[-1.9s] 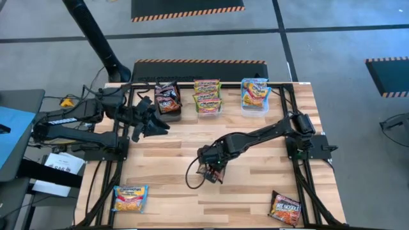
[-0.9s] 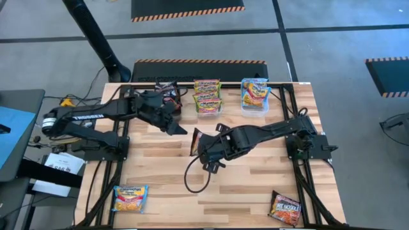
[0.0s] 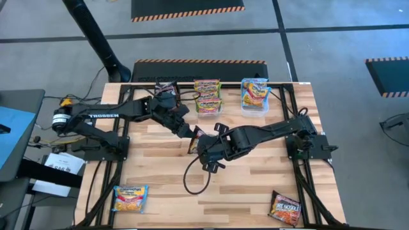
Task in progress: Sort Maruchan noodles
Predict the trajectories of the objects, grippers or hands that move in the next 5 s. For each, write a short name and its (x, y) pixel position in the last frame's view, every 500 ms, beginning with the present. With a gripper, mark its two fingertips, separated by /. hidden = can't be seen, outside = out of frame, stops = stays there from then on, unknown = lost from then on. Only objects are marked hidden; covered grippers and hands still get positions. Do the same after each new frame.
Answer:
black fire noodle packet: (201, 141) (200, 145) (200, 148) (199, 150) (198, 150) (196, 146) (195, 143) (194, 138) (194, 123) (186, 98) (174, 100)
robot's left gripper: (195, 135)/(197, 137) (194, 139)/(197, 140) (194, 142)/(195, 144) (194, 146)/(193, 148) (195, 145)/(195, 146) (197, 141)/(198, 142) (199, 139)/(199, 139) (198, 133)/(198, 133) (194, 117)/(194, 117) (183, 92)/(183, 92) (172, 94)/(172, 94)
robot's right gripper: (206, 146)/(206, 146) (205, 149)/(205, 148) (203, 150)/(203, 149) (203, 152)/(203, 152) (201, 147)/(201, 147) (200, 143)/(200, 143) (201, 141)/(201, 141) (200, 142)/(202, 137) (207, 122)/(210, 115) (220, 102)/(224, 95) (228, 93)/(233, 87)

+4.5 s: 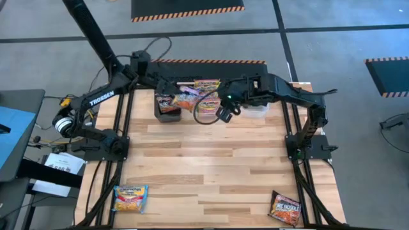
black fire noodle packet: (186, 98) (174, 100) (172, 101) (169, 102) (168, 103) (167, 105) (168, 108) (169, 108) (169, 108) (168, 106) (164, 103)
robot's left gripper: (183, 92)/(183, 92) (172, 94)/(172, 94) (168, 91)/(168, 91) (165, 95)/(165, 95) (163, 97)/(163, 97) (160, 99)/(162, 100) (159, 92)/(162, 94) (165, 103)/(167, 104) (166, 114)/(169, 115) (163, 112)/(167, 113) (158, 109)/(162, 111)
robot's right gripper: (220, 102)/(224, 95) (228, 93)/(233, 87) (232, 86)/(237, 81) (236, 80)/(241, 75) (233, 84)/(238, 78) (233, 85)/(237, 80) (233, 85)/(237, 80) (232, 86)/(237, 81) (231, 86)/(236, 81) (230, 87)/(235, 82) (229, 89)/(234, 84)

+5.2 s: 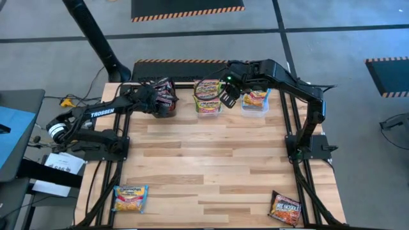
orange shop vacuum: hidden hidden hidden hidden hidden (4, 28) (33, 24) (72, 20) (119, 18) (165, 16) (212, 13)
robot's left gripper: (159, 110)/(163, 111) (160, 107)/(164, 108) (162, 102)/(165, 104) (162, 96)/(164, 98) (162, 98)/(164, 99) (162, 98)/(164, 100) (164, 102)/(166, 104) (156, 106)/(156, 109) (136, 136)/(137, 139) (137, 153)/(139, 157) (135, 166)/(137, 171)
robot's right gripper: (229, 90)/(233, 85) (228, 91)/(233, 85) (231, 102)/(235, 97) (229, 117)/(232, 111) (229, 120)/(231, 113) (226, 120)/(229, 112) stops

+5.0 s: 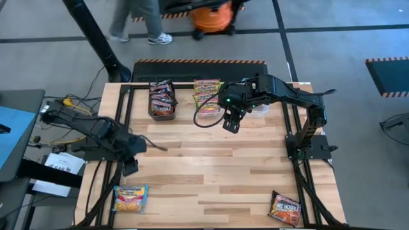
blue Maruchan noodle packet: (130, 199) (130, 199) (130, 199) (129, 199) (127, 201) (138, 193) (158, 181) (176, 171) (194, 168) (204, 168) (203, 167)
orange shop vacuum: (212, 13) (258, 11) (304, 13) (339, 18) (355, 21) stops
robot's left gripper: (135, 166)/(137, 171) (134, 180)/(135, 186) (129, 193)/(129, 200) (133, 195)/(133, 202) (132, 197)/(133, 202) (140, 196)/(140, 196) (162, 178)/(162, 179) (181, 171)/(181, 171) (198, 169)/(198, 169) (198, 165)/(198, 165) (187, 152)/(187, 152)
robot's right gripper: (225, 119)/(228, 110) (225, 119)/(228, 110) (224, 119)/(228, 110) (222, 119)/(225, 109) (222, 119)/(226, 109) (223, 118)/(226, 109) (229, 118)/(232, 111) (229, 118)/(232, 111) (229, 118)/(232, 111) (229, 119)/(232, 112) (228, 128)/(231, 118)

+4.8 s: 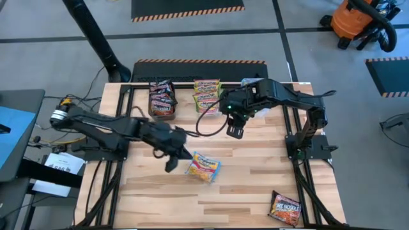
blue Maruchan noodle packet: (203, 167) (203, 167) (203, 167) (203, 167) (203, 167) (205, 168) (207, 168) (209, 163) (210, 149) (220, 134) (237, 117)
robot's left gripper: (193, 159)/(193, 159) (178, 147)/(178, 147) (165, 142)/(165, 142) (162, 145)/(162, 145) (164, 147)/(164, 147) (164, 147)/(164, 147) (164, 147)/(164, 147) (163, 147)/(163, 147) (163, 147)/(163, 147) (164, 147)/(164, 147) (170, 127)/(170, 127)
robot's right gripper: (229, 124)/(231, 115) (223, 139)/(227, 129) (212, 157)/(216, 147) (204, 169)/(207, 159) (205, 173)/(208, 164) (205, 178)/(208, 170) (208, 173)/(209, 173) (215, 164)/(215, 164) (215, 152)/(215, 152) (225, 133)/(225, 133) (254, 109)/(254, 109)

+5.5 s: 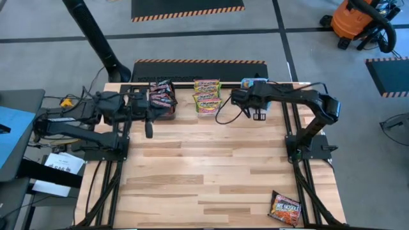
robot's left gripper: (171, 108)/(171, 108) (170, 101)/(170, 101) (169, 96)/(169, 96) (169, 95)/(169, 95) (168, 93)/(168, 93) (167, 92)/(167, 92) (168, 93)/(168, 93) (170, 99)/(170, 99) (171, 112)/(171, 112) (170, 120)/(170, 120) (170, 120)/(170, 120)
robot's right gripper: (262, 99)/(262, 99) (258, 100)/(258, 99) (262, 98)/(262, 97) (263, 102)/(264, 97) (259, 109)/(261, 104) (267, 106)/(270, 102) (263, 113)/(266, 110) (263, 141)/(266, 137) (273, 175)/(279, 168) (279, 205)/(284, 196) (284, 221)/(288, 211)

